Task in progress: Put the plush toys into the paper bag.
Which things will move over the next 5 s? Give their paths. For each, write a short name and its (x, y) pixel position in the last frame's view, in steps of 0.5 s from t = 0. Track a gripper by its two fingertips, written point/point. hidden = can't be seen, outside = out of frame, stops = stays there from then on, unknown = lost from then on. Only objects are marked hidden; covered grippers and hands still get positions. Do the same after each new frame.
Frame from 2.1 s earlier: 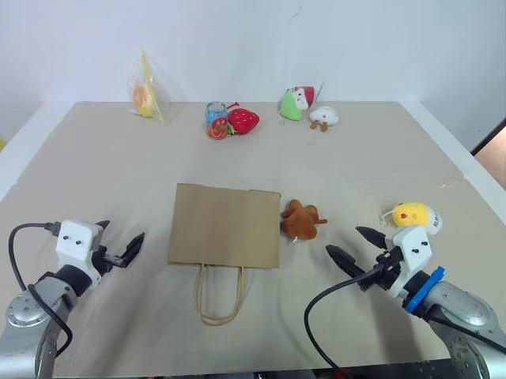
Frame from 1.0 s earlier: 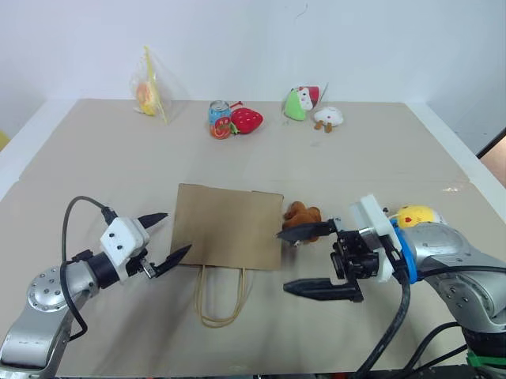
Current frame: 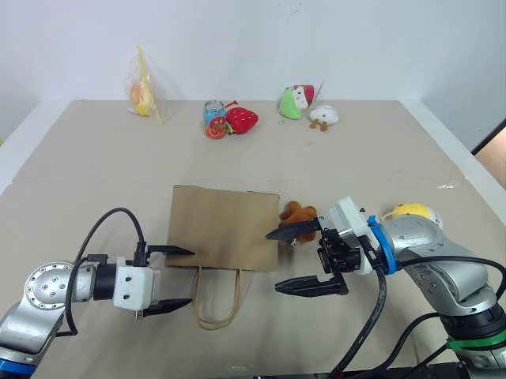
brown paper bag: (224, 229) (225, 230) (225, 230) (225, 230) (225, 229) (225, 225) (229, 210) (232, 194) (232, 189) (234, 188) (232, 184)
left gripper: (195, 253)/(192, 300) (208, 263)/(202, 310) (218, 271)/(209, 318) (225, 277)/(216, 320) (230, 285)/(224, 307) (227, 274)/(227, 278) (232, 229)/(233, 233) (237, 184)/(239, 188) (241, 163)/(242, 166) (240, 149)/(242, 152) (232, 132)/(234, 135)
right gripper: (265, 237)/(275, 287) (265, 233)/(273, 283) (265, 233)/(272, 283) (266, 235)/(273, 284) (267, 236)/(275, 285) (265, 235)/(272, 281) (254, 230)/(258, 258) (242, 224)/(243, 236) (226, 207)/(225, 212) (211, 197)/(210, 202) (206, 191)/(205, 196)

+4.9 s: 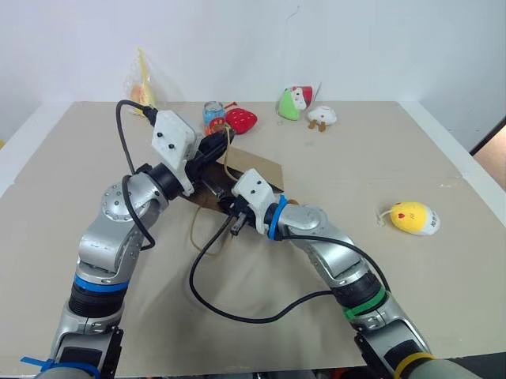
brown paper bag: (232, 184) (229, 182) (226, 179) (221, 178) (221, 184) (222, 186) (220, 187) (218, 187) (217, 181) stops
left gripper: (232, 130)/(235, 133) (228, 119)/(231, 122) (225, 102)/(228, 106) (220, 96)/(224, 99) (212, 107)/(216, 111) (209, 106)/(212, 109) (204, 112)/(208, 116) (199, 119)/(203, 123) (203, 124)/(207, 127) (206, 125)/(210, 128) (208, 124)/(211, 127)
right gripper: (207, 192)/(206, 197) (211, 196)/(209, 201) (217, 202)/(215, 207) (221, 207)/(219, 212) (223, 211)/(221, 216) (226, 214)/(223, 219) (231, 216)/(229, 220) (237, 217)/(234, 222) (280, 198)/(267, 222) (297, 202)/(283, 230) (296, 214)/(286, 230)

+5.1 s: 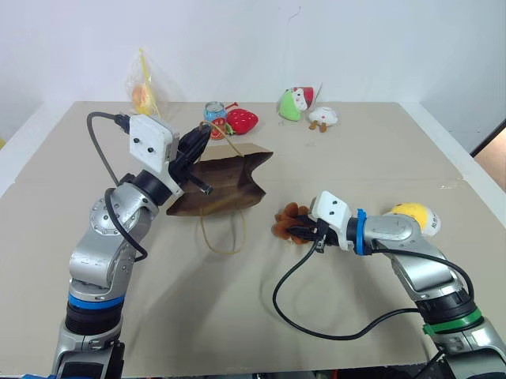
brown paper bag: (220, 181) (219, 180) (221, 178) (222, 179) (223, 180) (224, 181) (225, 181) (226, 183) (228, 185) (230, 186) (234, 187)
brown plush toy: (293, 223) (293, 223) (297, 222) (297, 222) (296, 216) (263, 201) (220, 184) (209, 185) (211, 191) (214, 196) (217, 196)
yellow and white plush toy: (416, 219) hidden (420, 220) (420, 220) (420, 220) (420, 220) (420, 220) (420, 220) (420, 220) (421, 221) (427, 224)
left gripper: (208, 124)/(211, 127) (213, 126)/(216, 130) (212, 127)/(215, 130) (213, 127)/(217, 130) (214, 128)/(217, 131) (219, 129)/(222, 132) (223, 127)/(226, 131) (225, 128)/(228, 131) (227, 129)/(230, 132) (229, 130)/(232, 133) (231, 132)/(234, 135)
right gripper: (295, 217)/(286, 230) (261, 190)/(259, 197) (291, 195)/(278, 227) (295, 210)/(285, 237) (297, 216)/(289, 227) (262, 200)/(256, 211) (216, 179)/(213, 190) (249, 176)/(241, 185) (327, 174)/(309, 181) (402, 183)/(377, 190) (427, 212)/(409, 223)

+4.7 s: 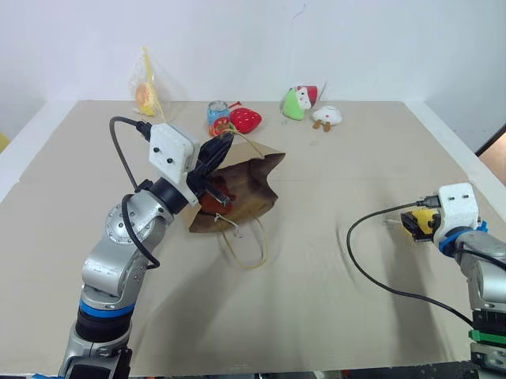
brown paper bag: (232, 187) (235, 186) (230, 187) (227, 187) (222, 185) (221, 185) (223, 187) (222, 187) (233, 179) (250, 173) (245, 178)
brown plush toy: (216, 197) (218, 196) (216, 197) (216, 197) (213, 196) (213, 196) (214, 198) (213, 198) (233, 196) (253, 192) (246, 194)
yellow and white plush toy: (424, 222) (429, 226) (335, 191) (266, 186) (229, 179) (228, 178) (229, 180) (229, 181) (244, 174) (269, 169) (261, 173)
left gripper: (231, 132)/(234, 135) (231, 133)/(234, 136) (232, 126)/(236, 130) (231, 122)/(234, 126) (230, 121)/(234, 124) (230, 120)/(233, 123) (229, 120)/(232, 123) (228, 121)/(231, 124) (227, 110)/(230, 113) (223, 101)/(228, 107) (216, 115)/(230, 129)
right gripper: (427, 205)/(402, 215) (428, 216)/(414, 228) (332, 180)/(323, 188) (263, 178)/(256, 185) (227, 167)/(217, 184) (244, 160)/(231, 190) (265, 182)/(251, 209) (274, 217)/(261, 234) (290, 181)/(283, 189) (313, 142)/(309, 148) (325, 145)/(317, 156)

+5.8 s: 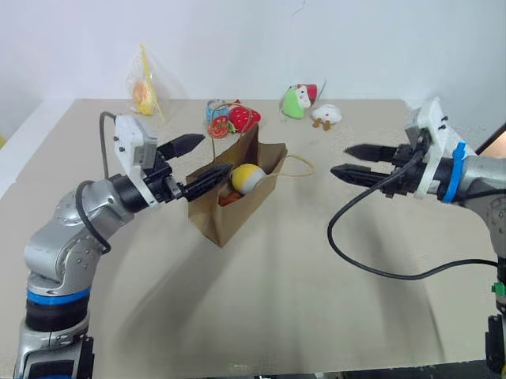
brown paper bag: (236, 185) (233, 185) (234, 184) (233, 184) (232, 183) (231, 182) (233, 183) (233, 184) (235, 188) (250, 206) (267, 234)
yellow and white plush toy: (249, 179) (247, 179) (247, 178) (247, 178) (246, 178) (246, 177) (246, 177) (246, 177) hidden (262, 196) (283, 225)
left gripper: (205, 137)/(232, 165) (184, 161)/(214, 193) (185, 172)/(214, 205) (186, 170)/(218, 198) (189, 174)/(221, 200) (190, 174)/(221, 200) (191, 174)/(222, 197) (200, 175)/(220, 190) (207, 183)/(210, 187) (212, 197)/(215, 202) (226, 216)/(228, 222)
right gripper: (344, 151)/(330, 170) (256, 212)/(254, 217) (231, 196)/(229, 200) (225, 191)/(223, 195) (223, 192)/(221, 196) (224, 194)/(222, 198) (225, 195)/(223, 199) (227, 195)/(225, 199) (248, 193)/(247, 197) (319, 166)/(318, 170) (335, 155)/(334, 159)

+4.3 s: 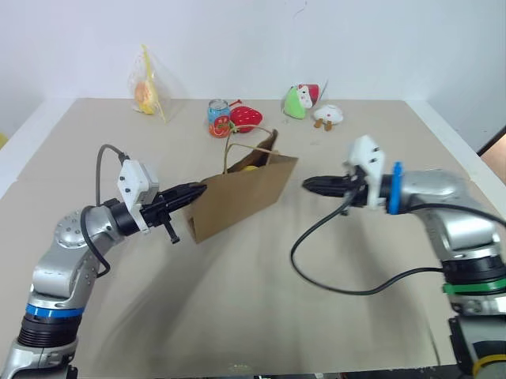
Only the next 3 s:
brown paper bag: (240, 189) (265, 233) (270, 235) (273, 246) (271, 242) (266, 241) (261, 241)
yellow and white plush toy: (251, 178) (279, 223) (289, 228) hidden (289, 235) (284, 234) (281, 235)
left gripper: (205, 184)/(207, 187) (224, 217)/(227, 223) (229, 214)/(231, 219) (229, 216)/(231, 220) (232, 215)/(234, 220) (221, 223)/(225, 227) (210, 199)/(216, 231)
right gripper: (304, 182)/(302, 186) (343, 142)/(342, 147) (323, 174)/(323, 178) (326, 170)/(325, 174) (327, 166)/(327, 171) (323, 167)/(322, 172) (316, 152)/(321, 192)

